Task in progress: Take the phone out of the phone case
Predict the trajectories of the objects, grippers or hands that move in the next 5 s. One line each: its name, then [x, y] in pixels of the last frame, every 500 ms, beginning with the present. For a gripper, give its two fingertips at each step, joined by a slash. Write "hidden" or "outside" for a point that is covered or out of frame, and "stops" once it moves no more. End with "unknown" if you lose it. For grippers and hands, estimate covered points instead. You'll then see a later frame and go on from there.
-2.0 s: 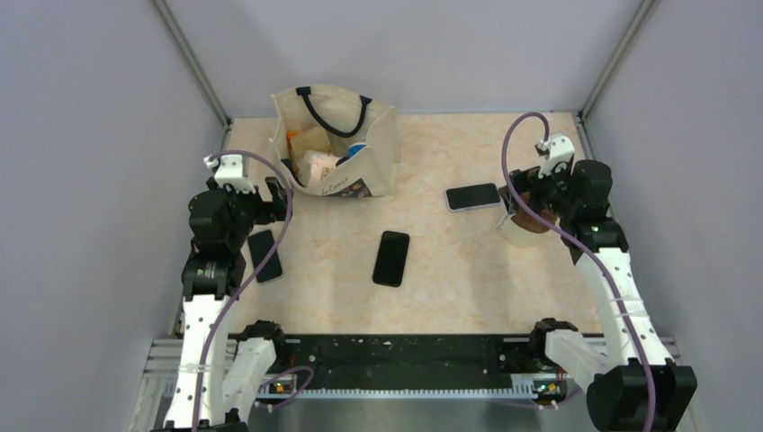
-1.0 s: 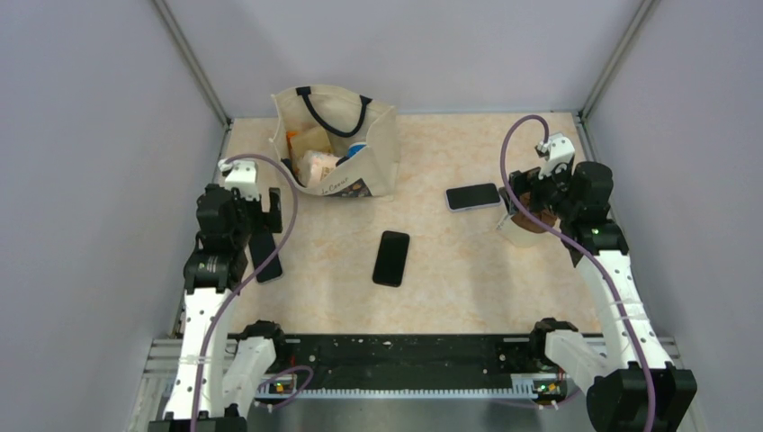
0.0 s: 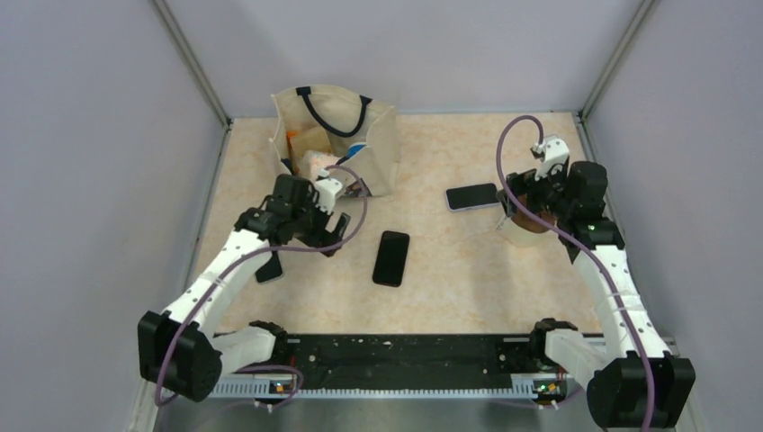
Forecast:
black phone in case: [391, 258] [391, 258] [391, 258] [391, 258] [390, 259] [390, 260] [390, 262] [401, 245] [408, 241] stops
robot's left gripper: [312, 227]/[339, 244] [360, 228]/[388, 240] [381, 237]/[410, 248] [379, 239]/[407, 251] [379, 241]/[406, 253] [382, 240]/[404, 253] [390, 242]/[407, 260] [395, 223]/[411, 244] [400, 222]/[415, 244] stops
robot's right gripper: [499, 192]/[533, 179] [497, 197]/[530, 185] [496, 197]/[529, 184] [495, 197]/[527, 184] [494, 198]/[526, 184] [494, 198]/[526, 184] [491, 198]/[522, 186] [455, 216]/[476, 202] [432, 218]/[447, 205] [419, 226]/[430, 216] [414, 230]/[421, 224]

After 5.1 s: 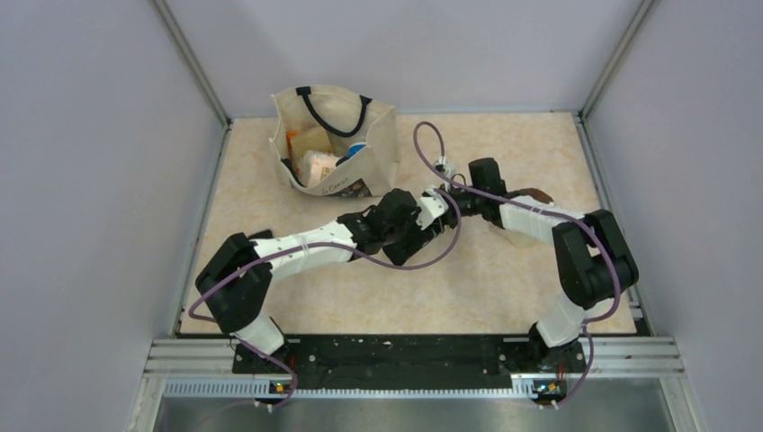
black phone in case: [414, 240] [409, 243] [419, 228] [426, 209] [423, 205] [420, 201] [418, 204] [415, 212] [414, 216] [417, 219] [419, 223]
robot's left gripper: [403, 220]/[419, 242] [405, 222]/[405, 222] [395, 218]/[404, 233] [376, 192]/[390, 216] [399, 201]/[407, 223] [409, 212]/[412, 226] [407, 221]/[409, 229] [406, 232]/[406, 236] stops
robot's right gripper: [414, 231]/[420, 225] [418, 232]/[419, 231] [433, 216]/[435, 215] [443, 200]/[444, 198] [438, 197]/[438, 195] [434, 192]/[434, 189] [434, 195]/[433, 193] [430, 204]/[430, 201] [428, 213]/[427, 196] [425, 212]/[423, 201] [423, 207]/[423, 204]

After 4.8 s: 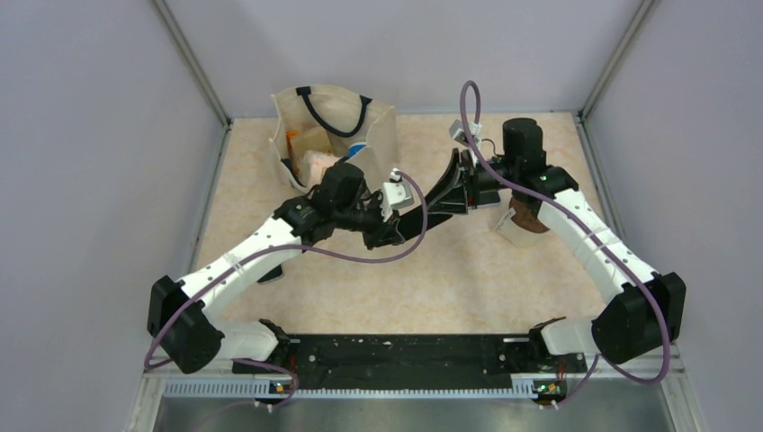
black phone in case: [418, 221] [419, 225] [416, 226] [412, 224] [412, 232] [409, 240] [395, 225] [401, 222] [407, 220] [408, 222] [407, 232]
robot's left gripper: [404, 236]/[405, 240] [402, 237]/[404, 241] [395, 233]/[396, 237] [390, 232]/[391, 236] [386, 232]/[387, 236] [388, 242]/[389, 246] [377, 236]/[379, 239] [390, 234]/[392, 238] [395, 239]/[396, 243] [395, 239]/[396, 242] [394, 250]/[394, 254]
robot's right gripper: [424, 209]/[423, 201] [423, 210]/[422, 206] [420, 212]/[418, 209] [419, 215]/[417, 212] [416, 215]/[415, 214] [418, 207]/[418, 206] [436, 201]/[438, 182] [435, 219]/[436, 196] [431, 220]/[430, 206] [429, 225]/[428, 222] [430, 241]/[429, 238]

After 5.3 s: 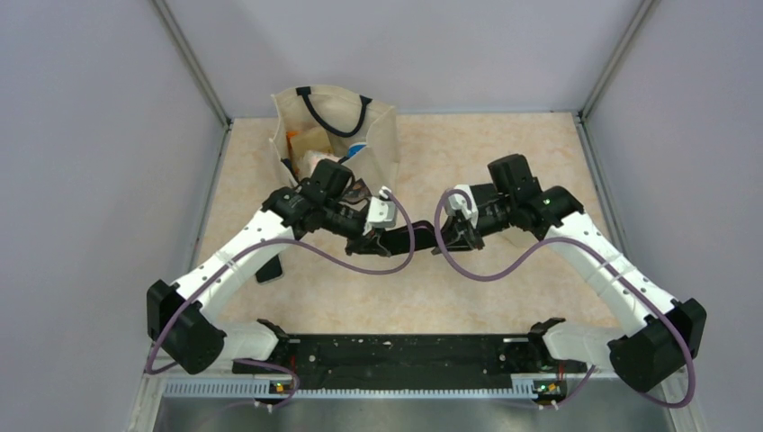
black phone in case: [405, 239] [405, 245] [405, 249] [405, 251] [401, 259] [391, 266] [394, 247] [399, 235] stops
robot's left gripper: [392, 250]/[391, 254] [391, 252]/[390, 256] [388, 252]/[387, 257] [389, 251]/[387, 256] [376, 266]/[374, 270] [371, 265]/[369, 269] [373, 247]/[373, 251] [380, 240]/[381, 245] [381, 238]/[382, 242] [381, 241]/[382, 245] [375, 244]/[375, 249]
robot's right gripper: [431, 249]/[430, 246] [432, 256]/[431, 252] [432, 260]/[431, 256] [434, 261]/[432, 257] [436, 261]/[435, 260] [432, 250]/[431, 247] [432, 237]/[430, 211] [417, 223]/[414, 207] [410, 220]/[409, 215] [409, 221]/[408, 219] [406, 227]/[406, 226]

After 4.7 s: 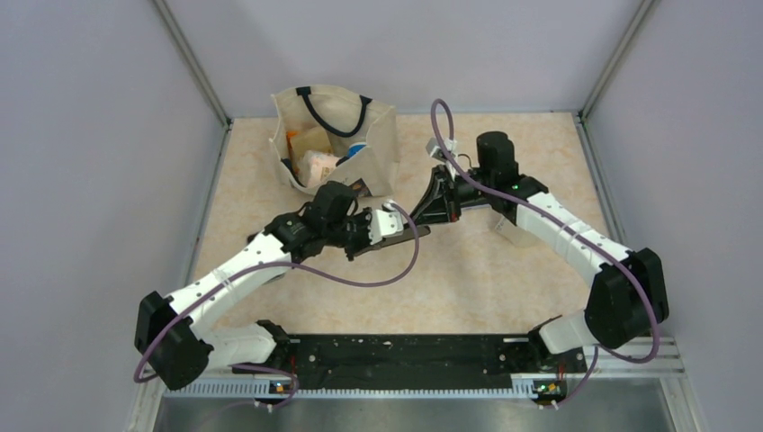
black phone in case: [398, 237] [401, 243] [397, 242] [402, 246] [404, 248] [402, 246] [399, 245] [395, 244] [397, 245] [393, 235] [405, 221]
robot's right gripper: [408, 222]/[407, 221] [404, 224]/[404, 223] [415, 219]/[415, 206] [421, 230]/[421, 199] [416, 237]/[414, 216] [413, 231]/[413, 229] [410, 234]/[410, 233] [409, 236]/[408, 235] [409, 235]/[409, 235] [426, 219]/[426, 198] [433, 224]/[435, 193]

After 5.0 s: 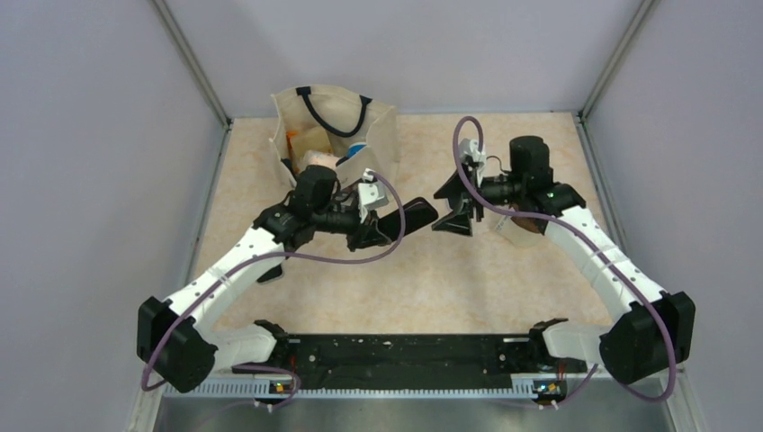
black phone in case: [407, 220] [407, 220] [404, 238] [402, 249] [405, 256] [407, 260] [408, 263] [410, 266] [409, 281] [405, 279] [398, 254]
robot's left gripper: [390, 236]/[391, 240] [393, 238]/[394, 242] [389, 254]/[389, 258] [387, 259]/[386, 263] [389, 264]/[387, 268] [389, 266]/[387, 271] [390, 268]/[388, 273] [390, 268]/[387, 273] [391, 272]/[388, 276] [389, 277]/[387, 282] [378, 252]/[378, 257]
robot's right gripper: [431, 226]/[433, 197] [428, 222]/[428, 221] [428, 245]/[427, 243] [429, 259]/[427, 256] [432, 268]/[430, 265] [432, 273]/[431, 270] [434, 276]/[432, 273] [435, 279]/[433, 275] [434, 275]/[433, 273] [424, 253]/[421, 244] [431, 242]/[433, 203]

